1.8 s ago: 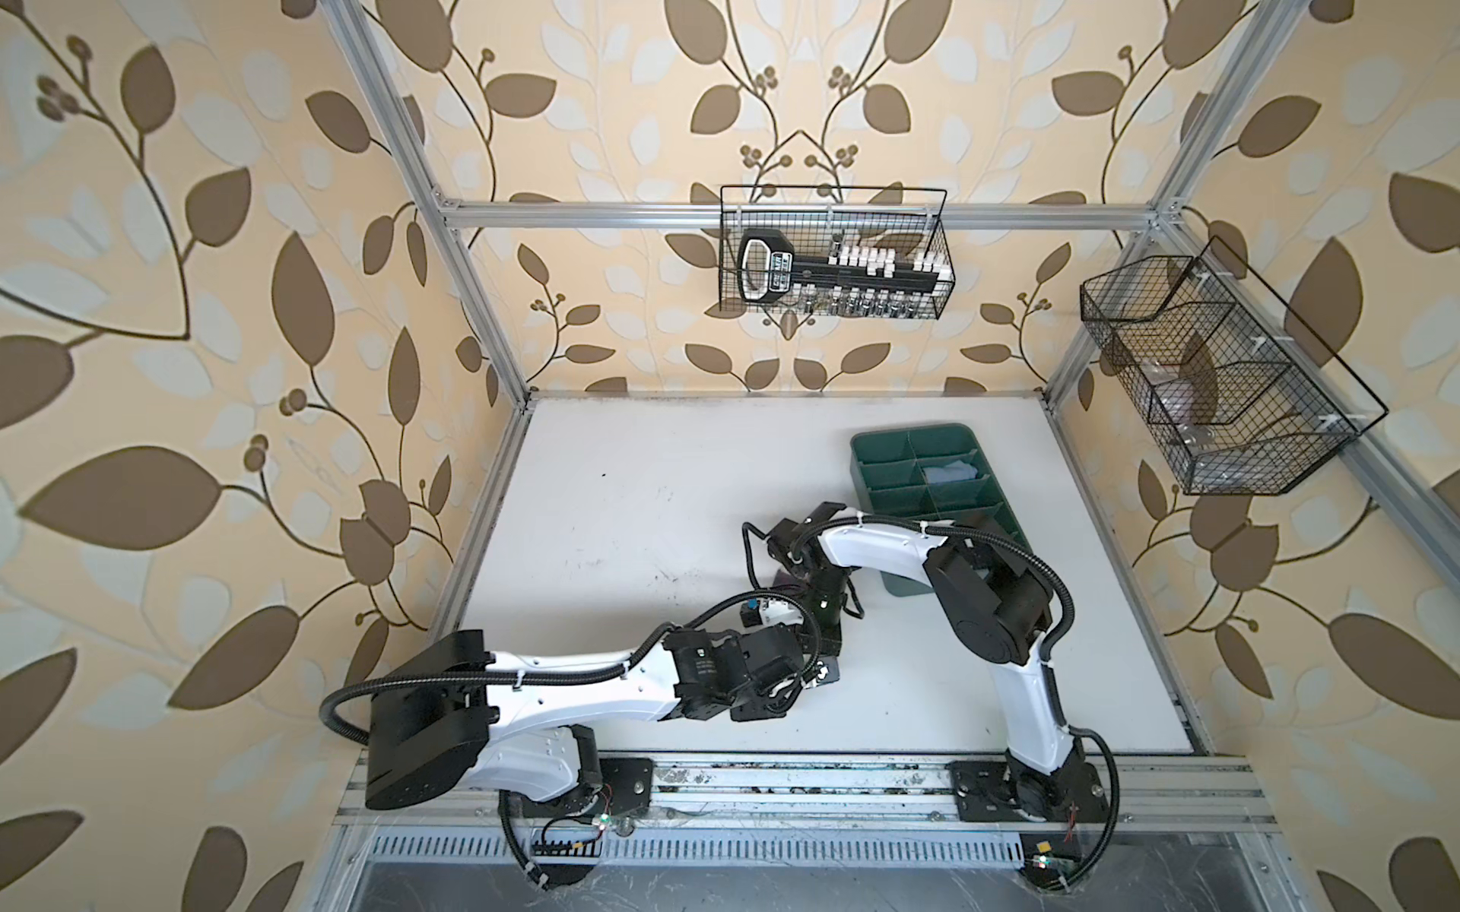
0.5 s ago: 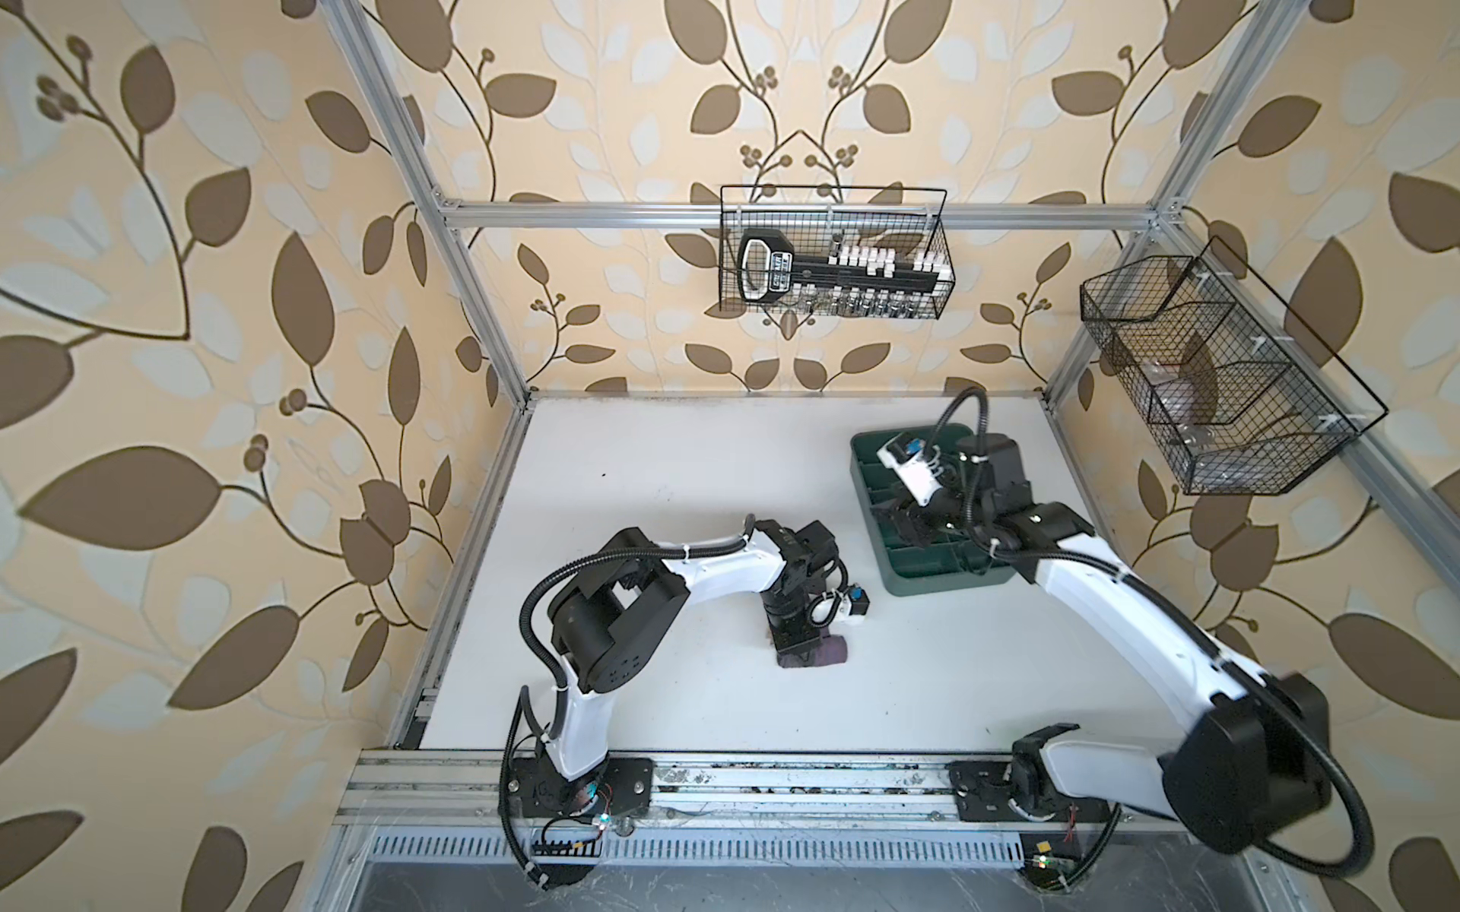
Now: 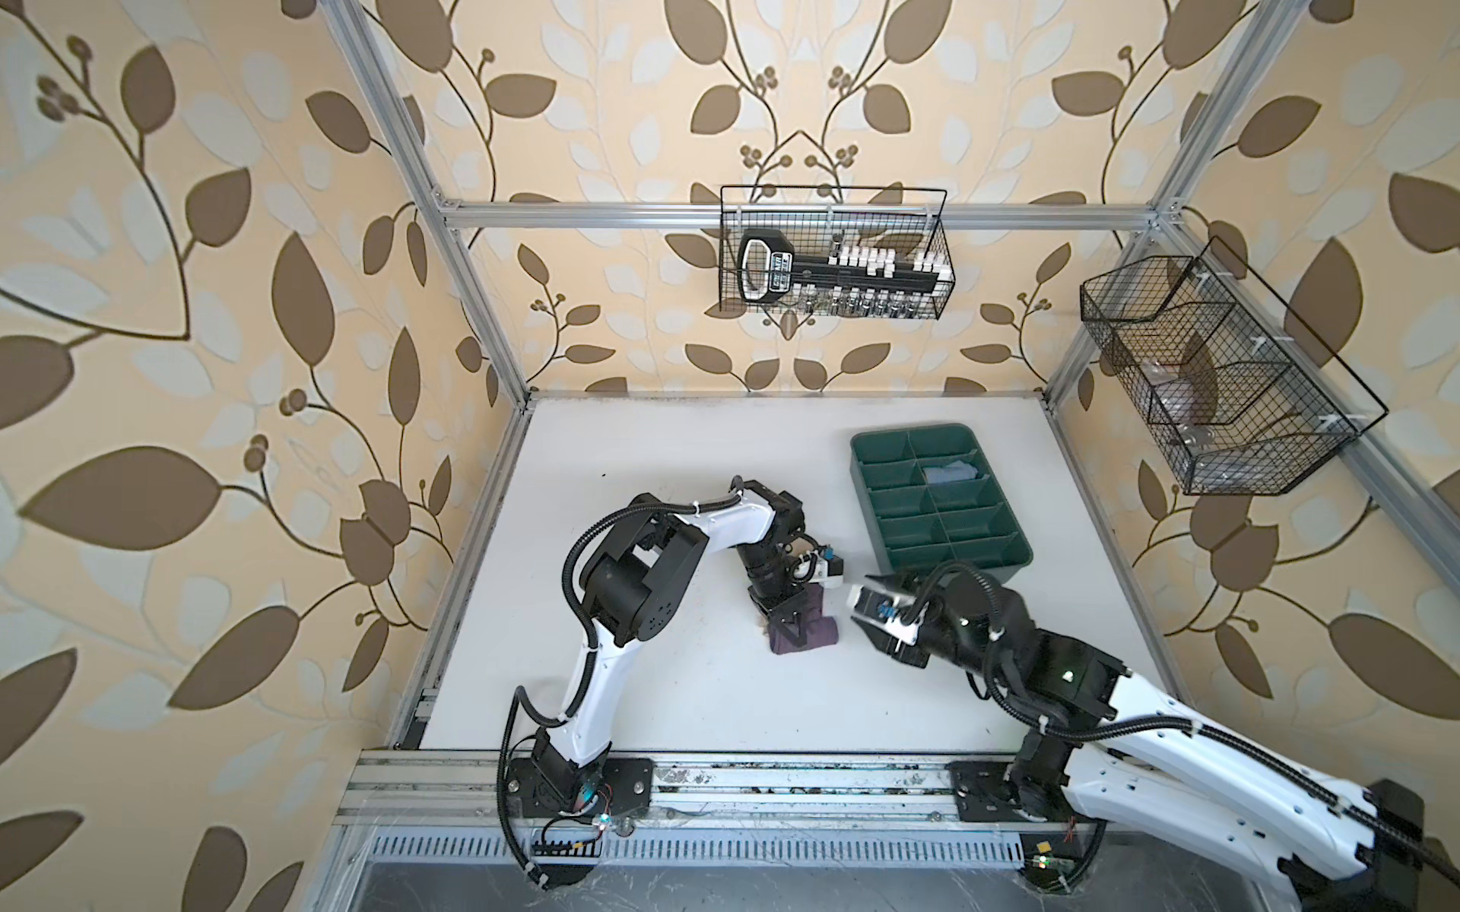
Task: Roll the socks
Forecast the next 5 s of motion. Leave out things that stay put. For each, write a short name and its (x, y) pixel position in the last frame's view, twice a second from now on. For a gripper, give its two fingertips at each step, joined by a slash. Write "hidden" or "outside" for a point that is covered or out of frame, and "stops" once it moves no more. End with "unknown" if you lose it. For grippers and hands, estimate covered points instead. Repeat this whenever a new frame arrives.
robot's left gripper: (798, 640)/(800, 642) (798, 639)/(800, 641) (789, 630)/(795, 635) (793, 623)/(795, 625) (788, 626)/(790, 628) (773, 584)/(783, 597) (632, 509)/(690, 549) (730, 582)/(751, 652) (758, 621)/(762, 677) (769, 641)/(769, 647) (763, 627)/(763, 629)
robot's right gripper: (854, 615)/(869, 577) (811, 667)/(808, 630) (802, 635)/(802, 633) (817, 655)/(814, 617) (803, 640)/(800, 622) (803, 635)/(801, 630) (793, 646)/(792, 642) (791, 640)/(791, 638) (792, 637)/(791, 635) (792, 637)/(792, 633) (808, 585)/(812, 563)

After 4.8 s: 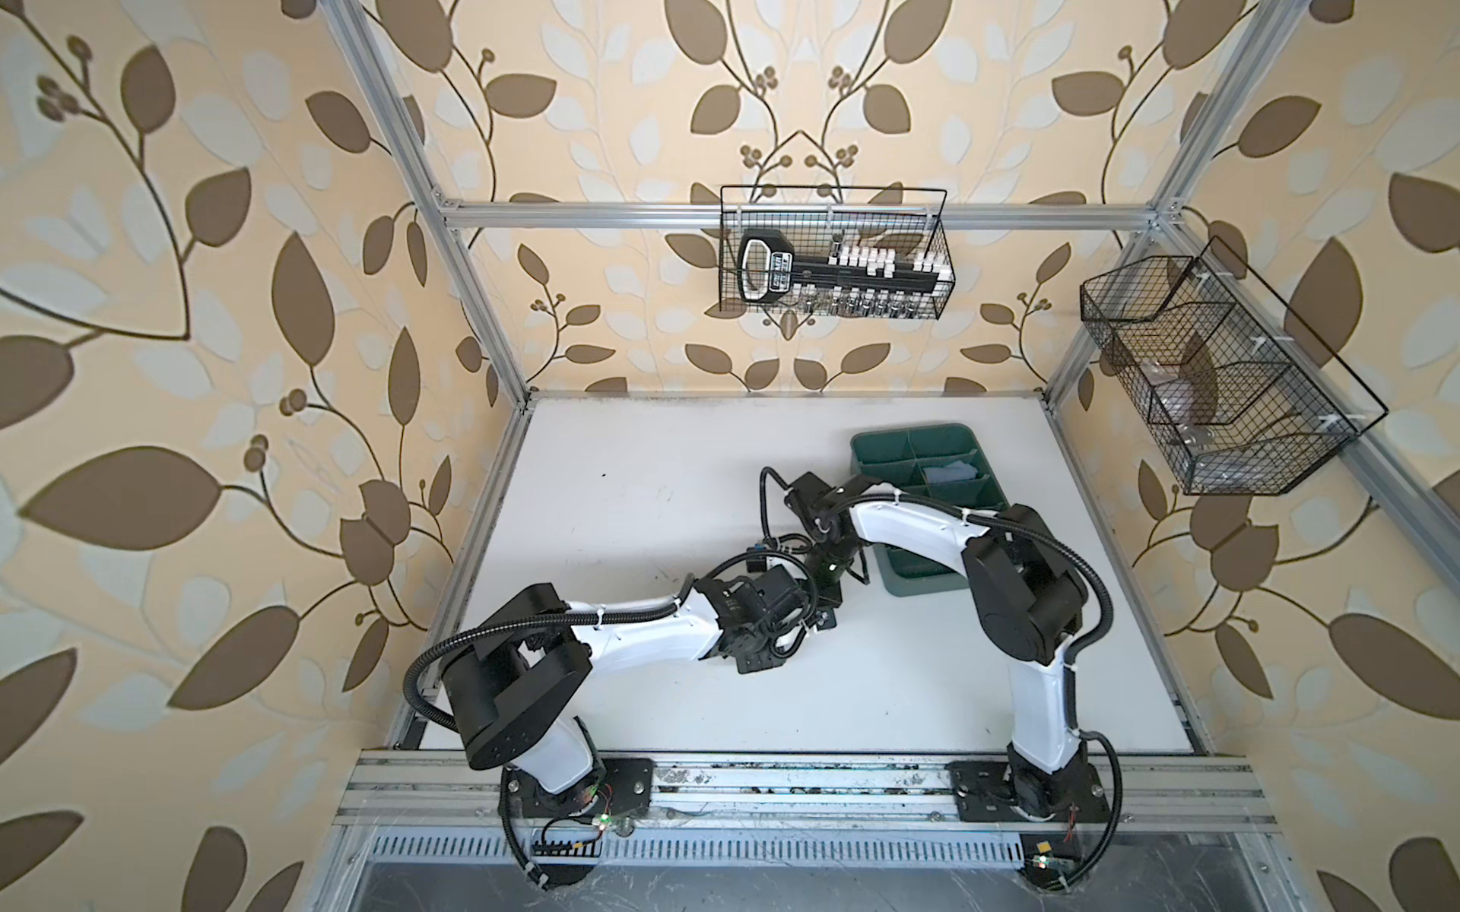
robot's left gripper: (767, 634)/(768, 637) (761, 623)/(762, 625) (767, 610)/(769, 612) (766, 608)/(768, 609) (765, 605)/(769, 607) (753, 576)/(773, 594) (656, 488)/(697, 520) (713, 581)/(730, 633) (765, 631)/(767, 676) (765, 614)/(768, 633) (771, 619)/(772, 627)
robot's right gripper: (795, 623)/(794, 609) (850, 505)/(866, 482) (833, 622)/(841, 580) (787, 633)/(780, 594) (780, 602)/(779, 596) (789, 603)/(788, 599) (800, 631)/(799, 626) (780, 626)/(780, 623) (781, 620)/(781, 617) (780, 622)/(780, 619) (791, 607)/(791, 587)

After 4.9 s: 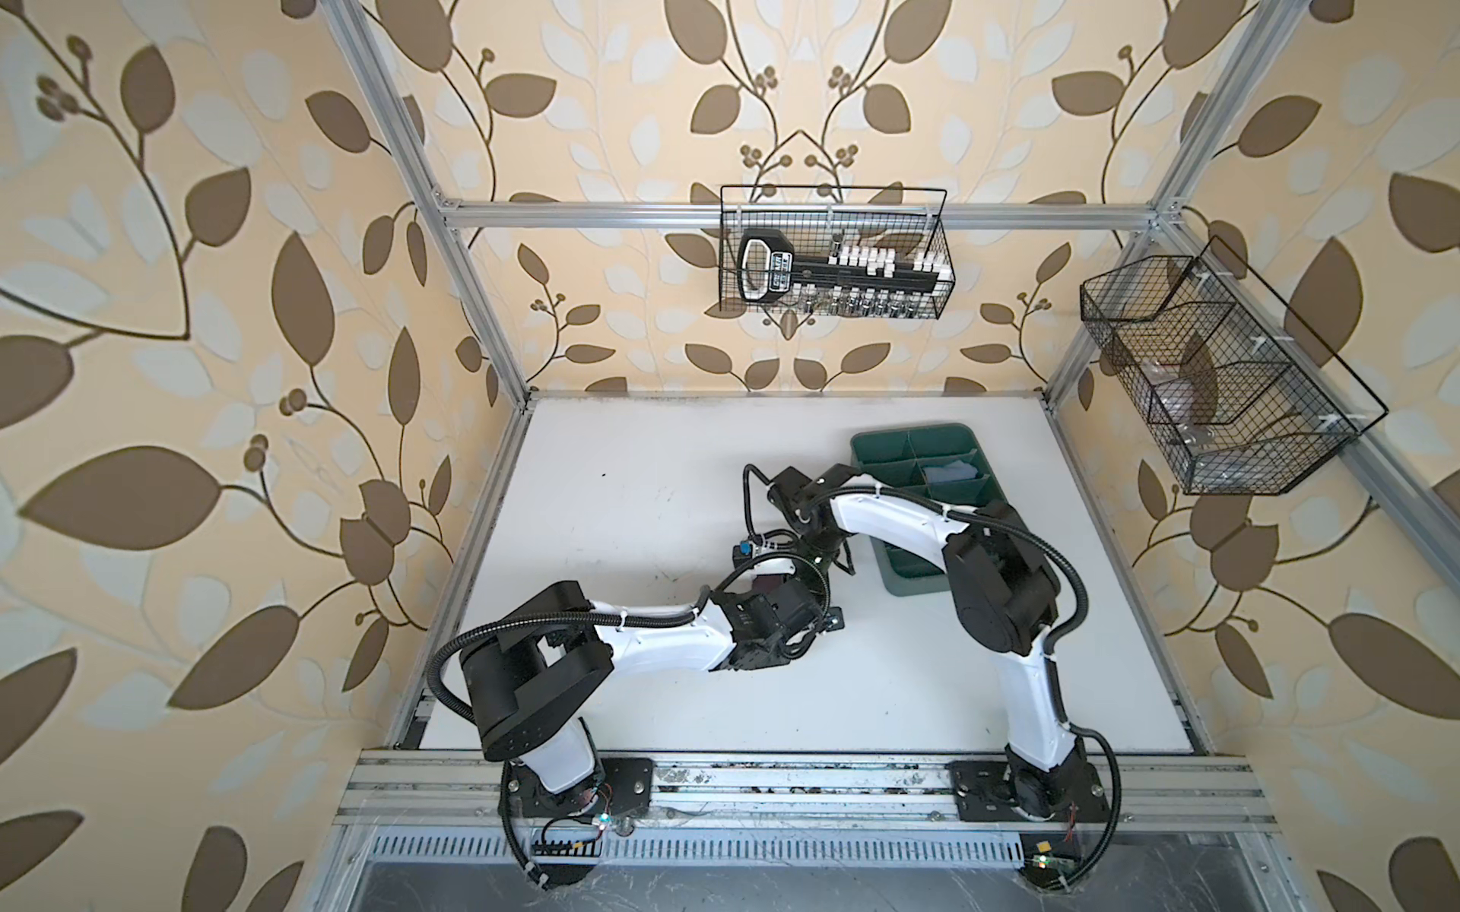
robot's left gripper: (769, 617)/(771, 626) (766, 624)/(768, 630) (764, 621)/(767, 626) (764, 619)/(767, 623) (765, 620)/(769, 623) (738, 573)/(759, 592) (645, 515)/(689, 544) (687, 585)/(715, 631) (764, 617)/(765, 661) (784, 606)/(784, 627) (785, 627)/(786, 635)
robot's right gripper: (787, 620)/(787, 603) (837, 512)/(850, 488) (864, 616)/(872, 574) (810, 657)/(799, 622) (785, 617)/(783, 611) (794, 626)/(793, 622) (797, 634)/(796, 630) (797, 622)/(797, 619) (797, 618)/(797, 614) (798, 618)/(798, 615) (818, 593)/(820, 574)

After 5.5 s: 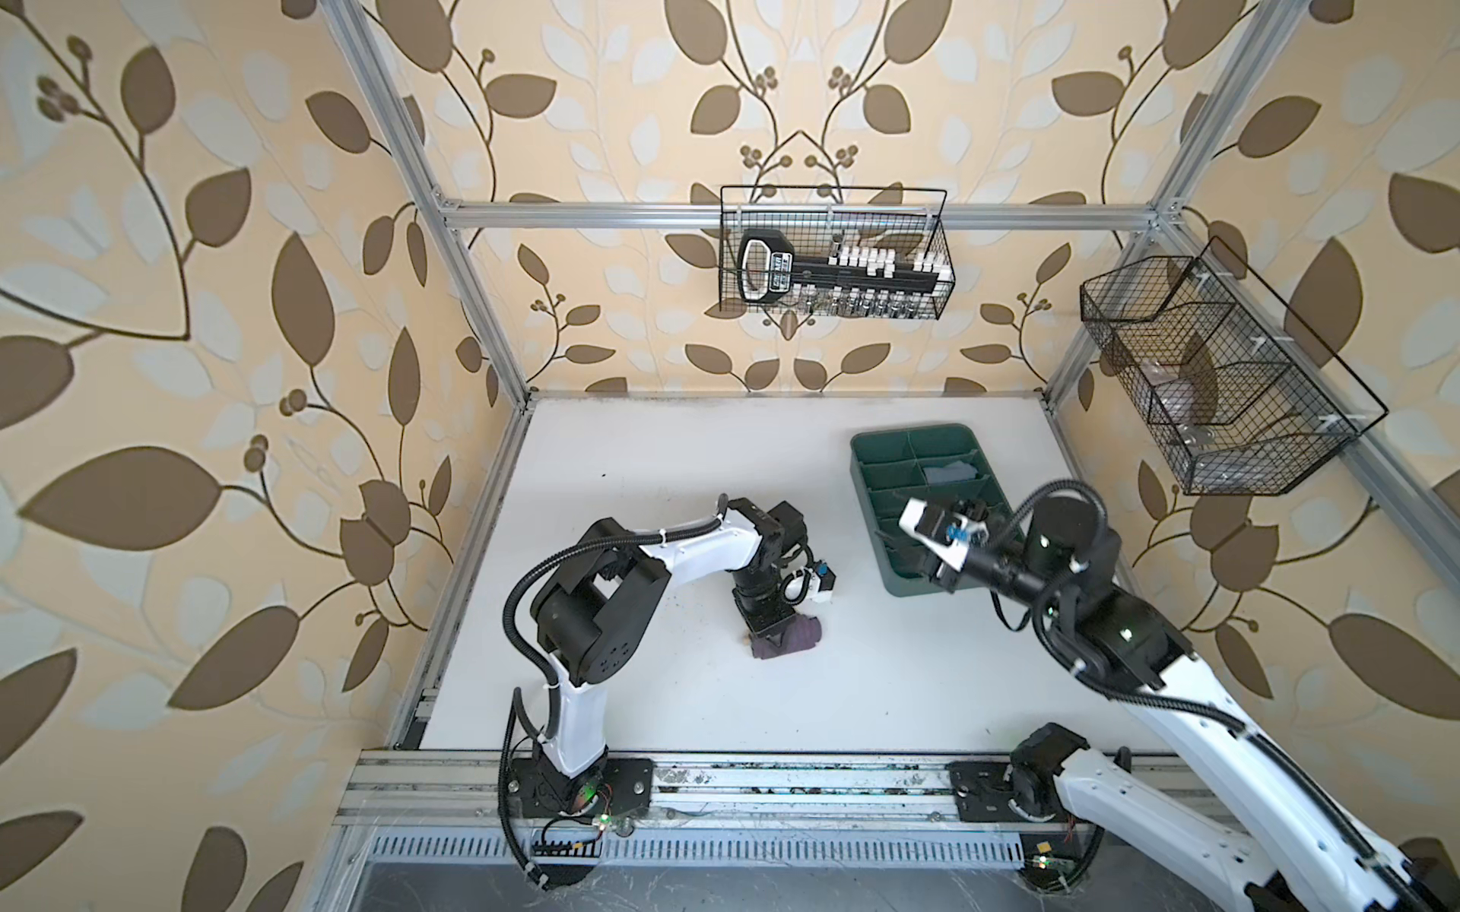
robot's left gripper: (776, 643)/(780, 651) (776, 641)/(781, 644) (776, 642)/(782, 645) (767, 635)/(783, 645) (667, 542)/(718, 574) (633, 547)/(679, 588) (749, 620)/(751, 679) (784, 615)/(783, 672) (789, 636)/(789, 640) (767, 647)/(769, 656) (767, 652)/(770, 659)
robot's right gripper: (877, 528)/(894, 494) (824, 675)/(814, 638) (799, 647)/(791, 615) (794, 633)/(792, 626) (803, 649)/(801, 641) (806, 653)/(805, 647) (806, 648)/(806, 643) (805, 648)/(805, 643) (809, 648)/(809, 638) (876, 510)/(893, 486) (842, 655)/(849, 610)

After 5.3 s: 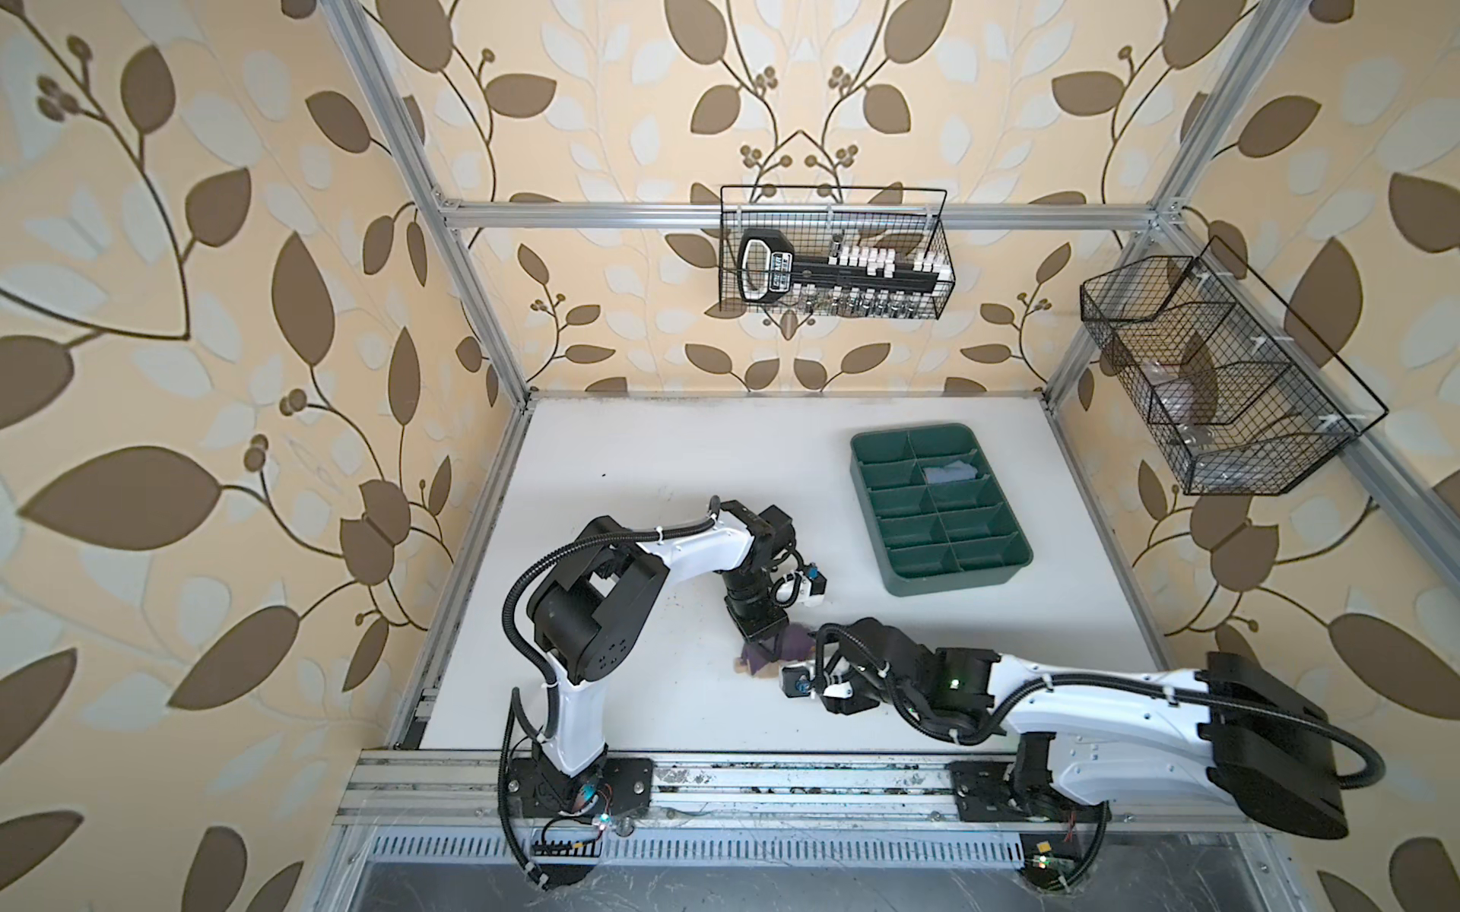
purple sock: (776, 650) (773, 652) (775, 652) (776, 652) hidden hidden hidden hidden (778, 568) stops
green divided tray: (938, 506) (938, 506) (938, 506) (938, 506) (938, 506) (927, 509) (851, 529) (808, 536) stops
grey-blue rolled sock: (951, 474) (951, 474) (951, 474) (951, 474) hidden (942, 477) (874, 499) (828, 499) stops
robot's left gripper: (771, 652)/(775, 658) (773, 654)/(777, 659) (766, 650)/(773, 659) (755, 571)/(776, 604) (671, 554)/(708, 585) (661, 560)/(702, 587) (651, 570)/(694, 596) (628, 563)/(682, 592) (553, 506)/(630, 519) (547, 469)/(616, 457) (539, 549)/(595, 535)
robot's right gripper: (813, 678)/(812, 635) (788, 662)/(787, 628) (781, 653)/(781, 640) (806, 642)/(805, 630) (907, 496)/(911, 486) (943, 523)/(943, 513) (819, 561)/(817, 553) (782, 575)/(781, 565) (812, 544)/(810, 509) (986, 490)/(1022, 492) (957, 531)/(993, 531)

